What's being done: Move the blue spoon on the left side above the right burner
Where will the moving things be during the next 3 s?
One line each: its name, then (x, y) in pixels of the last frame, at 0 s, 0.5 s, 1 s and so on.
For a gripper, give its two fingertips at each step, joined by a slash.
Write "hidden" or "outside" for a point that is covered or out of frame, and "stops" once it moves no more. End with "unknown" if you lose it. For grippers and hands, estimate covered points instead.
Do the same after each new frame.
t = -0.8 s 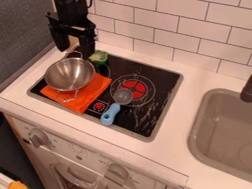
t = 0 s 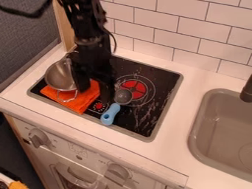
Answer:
blue-handled spoon: (117, 107) (115, 106) (114, 106) (122, 77) (123, 49) (127, 64) (128, 67)
black robot gripper: (83, 91)/(106, 101) (89, 110)/(110, 121) (91, 115)/(106, 123) (100, 87)/(114, 93) (108, 63)/(122, 66) (110, 75)/(128, 76) (106, 74)/(133, 78)

